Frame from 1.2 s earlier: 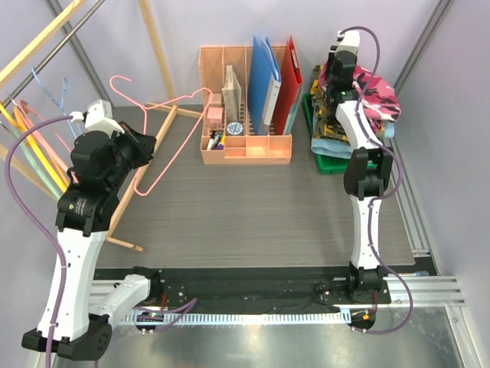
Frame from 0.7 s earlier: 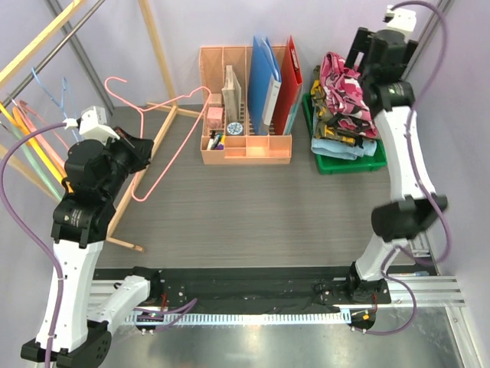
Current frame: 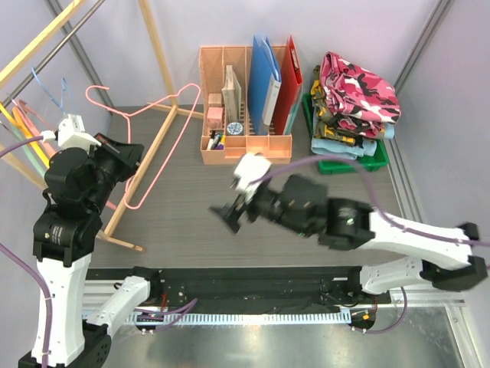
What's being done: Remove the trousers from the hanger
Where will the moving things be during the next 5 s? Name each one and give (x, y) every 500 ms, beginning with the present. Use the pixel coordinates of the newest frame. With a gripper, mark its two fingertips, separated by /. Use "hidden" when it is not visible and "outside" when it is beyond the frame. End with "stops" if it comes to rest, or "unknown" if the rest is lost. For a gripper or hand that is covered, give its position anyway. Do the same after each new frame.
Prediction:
pink wire hanger: (150, 133) (152, 139) (149, 142) (144, 150) (149, 163) (167, 127) (151, 93) (128, 74) (122, 60) (125, 62) (123, 66)
blue wire hanger: (75, 134) (75, 134) (75, 134) (75, 134) (75, 134) (75, 134) (75, 134) (74, 133) (73, 128) (89, 135) (83, 130)
robot's left gripper: (140, 145)/(140, 145) (142, 149)/(142, 149) (139, 151)/(139, 151) (138, 156)/(138, 156) (138, 163)/(154, 153) (116, 157)/(127, 158) (87, 217)/(97, 231) (111, 224)/(123, 233) (113, 226)/(125, 236) stops
robot's right gripper: (211, 205)/(231, 173) (155, 236)/(165, 203) (127, 216)/(130, 200) (124, 197)/(124, 196) (160, 172)/(161, 171) (199, 128)/(200, 127) (205, 76)/(206, 76) (193, 69)/(194, 70) (188, 52)/(189, 53) (190, 58)/(190, 59) (178, 64)/(179, 65)

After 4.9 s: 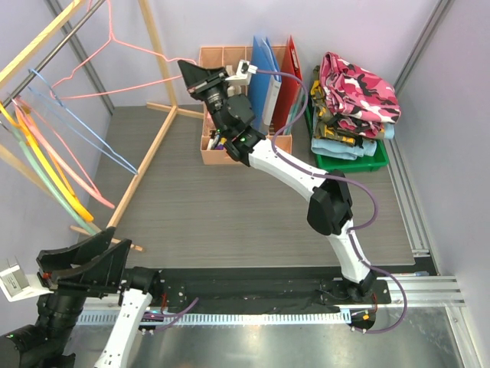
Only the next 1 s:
pink wire hanger: (121, 66) (133, 67) (105, 69)
robot's left gripper: (115, 225)/(128, 235) (131, 223)/(145, 229) (159, 243)/(170, 249)
robot's right gripper: (179, 63)/(180, 64) (171, 96)/(186, 99) (228, 130)/(255, 129)

